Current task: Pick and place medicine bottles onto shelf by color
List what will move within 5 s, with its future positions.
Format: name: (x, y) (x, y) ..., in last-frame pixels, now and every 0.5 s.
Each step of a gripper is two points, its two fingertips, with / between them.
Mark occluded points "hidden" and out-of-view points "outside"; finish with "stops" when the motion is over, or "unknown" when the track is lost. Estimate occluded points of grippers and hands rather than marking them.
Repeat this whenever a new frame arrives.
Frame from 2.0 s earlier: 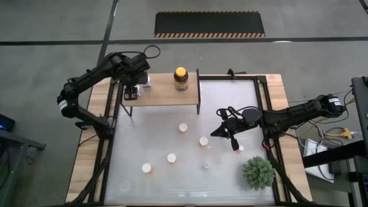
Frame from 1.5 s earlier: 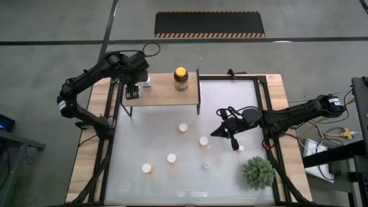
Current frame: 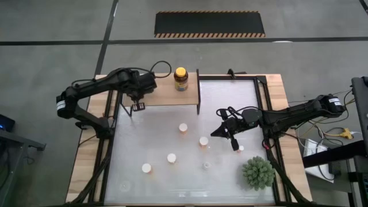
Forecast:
robot's left gripper: (140, 94)/(140, 94) (163, 123)/(163, 124) (171, 139)/(171, 139) (164, 129)/(164, 129) (159, 127)/(159, 127) (159, 125)/(159, 126) (157, 122)/(157, 123) stops
robot's right gripper: (211, 135)/(211, 135) (207, 136)/(207, 136) (204, 137)/(204, 137) (201, 135)/(201, 135) (193, 135)/(192, 129) (200, 141)/(200, 133) (202, 145)/(203, 138) (202, 146)/(203, 138) (202, 144)/(202, 138) (196, 139)/(196, 139) (201, 140)/(201, 140)

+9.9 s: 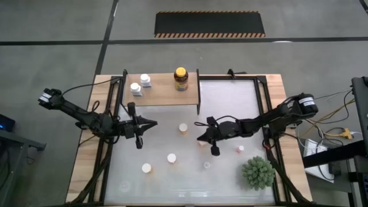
orange pill bottle with white cap: (183, 129) (183, 129) (183, 129) (183, 129) (183, 129) (183, 129) (183, 129) (183, 129) (183, 129) (179, 128) (162, 126)
robot's left gripper: (157, 123)/(158, 123) (157, 122)/(157, 123) (157, 122)/(157, 123) (163, 126)/(163, 126) (177, 130)/(177, 130) (192, 135)/(192, 136) (203, 140)/(203, 140) (209, 141)/(210, 141) stops
robot's right gripper: (196, 139)/(196, 139) (195, 141)/(195, 141) (194, 143)/(194, 143) (196, 139)/(196, 139) (204, 136)/(204, 136) (209, 134)/(209, 134) (213, 133)/(213, 133) stops

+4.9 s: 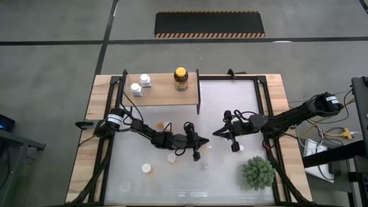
orange pill bottle with white cap: (164, 126) (155, 128) hidden hidden hidden hidden hidden hidden hidden hidden (154, 129)
robot's left gripper: (209, 141)/(209, 141) (207, 139)/(207, 139) (191, 132)/(191, 132) (189, 131)/(189, 131) (189, 131)/(189, 131) (189, 131)/(189, 131) (189, 131)/(189, 131) (189, 131)/(189, 131) (189, 131)/(189, 131) (201, 137)/(201, 137) (210, 140)/(210, 140)
robot's right gripper: (213, 134)/(213, 134) (212, 136)/(212, 136) (201, 142)/(201, 142) (198, 144)/(198, 144) (197, 142)/(197, 142) (197, 141)/(197, 141) (197, 142)/(197, 142) (197, 142)/(197, 142) (197, 141)/(197, 141) (209, 140)/(209, 140) (214, 141)/(214, 141)

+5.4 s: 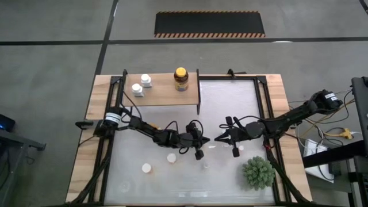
orange pill bottle with white cap: hidden (201, 143) (201, 143) (199, 143) (199, 143) (199, 143) (184, 120) (166, 93) (164, 88) (162, 83) (162, 83)
robot's left gripper: (209, 140)/(209, 140) (208, 139)/(208, 140) (206, 135)/(207, 145) (202, 135)/(204, 147) (200, 136)/(201, 146) (201, 138)/(202, 145) (196, 131)/(197, 139) (164, 86)/(170, 92) (158, 77)/(164, 81) stops

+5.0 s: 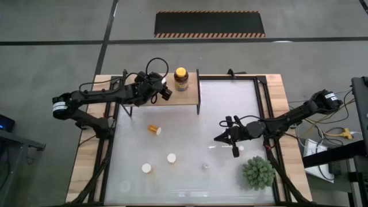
orange pill bottle with white cap: (154, 129) (154, 129) (154, 129) hidden hidden hidden (166, 133) (172, 131) (174, 129) (173, 126) (173, 124)
robot's left gripper: (158, 77)/(166, 81) (159, 76)/(166, 82) (169, 117)/(171, 126) (154, 130)/(154, 139) (154, 127)/(154, 136) (154, 127)/(154, 135) (161, 130)/(162, 135) (175, 127)/(176, 133) (175, 125)/(177, 131) (173, 122)/(175, 128) (175, 119)/(177, 125)
robot's right gripper: (214, 140)/(214, 140) (214, 140)/(214, 140) (214, 140)/(214, 140) (214, 140)/(214, 140) (214, 140)/(214, 140) (214, 140)/(214, 140) (214, 140)/(214, 140) (199, 139)/(199, 132) (179, 135)/(180, 123) (178, 134)/(179, 123) (176, 129)/(177, 118)

